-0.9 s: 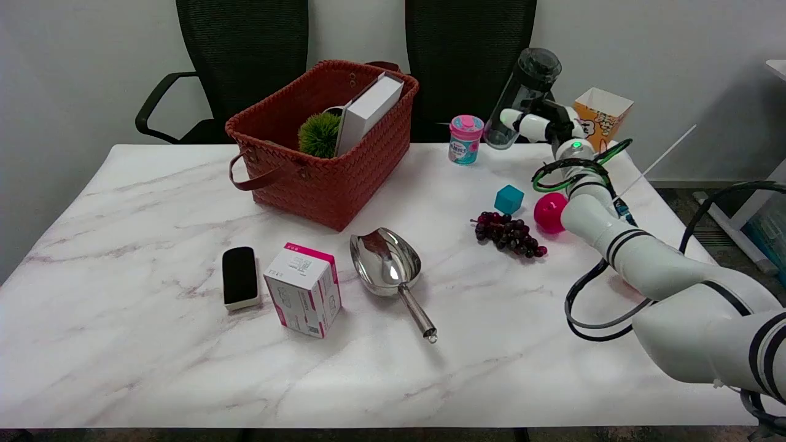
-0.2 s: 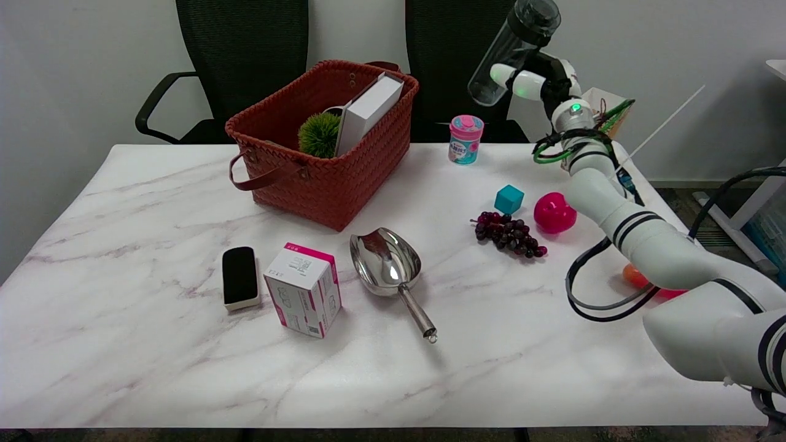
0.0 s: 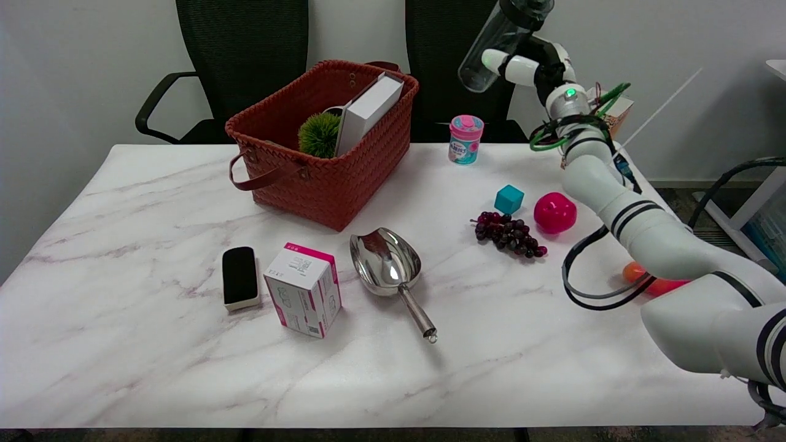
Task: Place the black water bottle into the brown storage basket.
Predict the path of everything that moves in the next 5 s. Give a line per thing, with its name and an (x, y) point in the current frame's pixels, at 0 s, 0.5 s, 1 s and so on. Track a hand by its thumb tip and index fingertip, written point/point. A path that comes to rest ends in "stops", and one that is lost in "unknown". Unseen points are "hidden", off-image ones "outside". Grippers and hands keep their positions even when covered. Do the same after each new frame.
black translucent water bottle: (505, 34) (456, 5) (397, 1) (366, 23) (335, 45) (307, 64) (291, 72) (274, 79) (260, 81) (257, 66) (269, 61)
right robot hand: (485, 56)/(502, 39) (440, 21)/(456, 4) (387, 4)/(402, 0) (356, 35)/(367, 21) (325, 66)/(332, 43) (298, 93)/(301, 62) (281, 101)/(286, 69) (265, 110)/(270, 77) (252, 113)/(257, 79) (248, 97)/(254, 64) (259, 95)/(267, 60)

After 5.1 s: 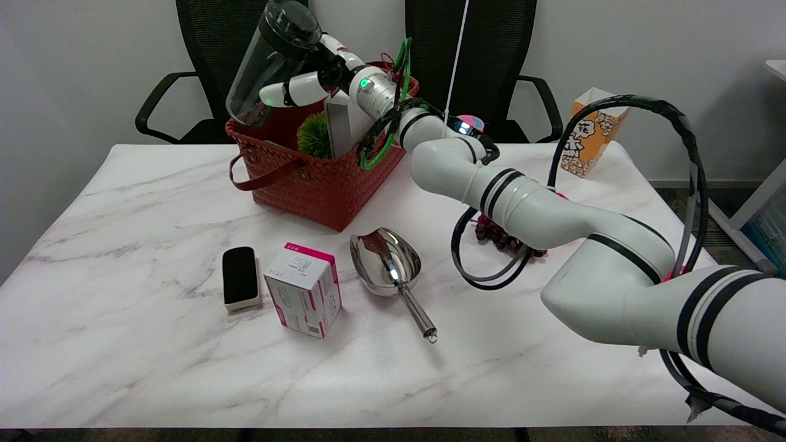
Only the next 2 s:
black translucent water bottle: (271, 60) (282, 65) (286, 72) (308, 146) (303, 158)
right robot hand: (262, 95)/(269, 59) (273, 99)/(278, 59) (278, 104)/(281, 56) (271, 110)/(284, 48) (275, 97)/(289, 32)

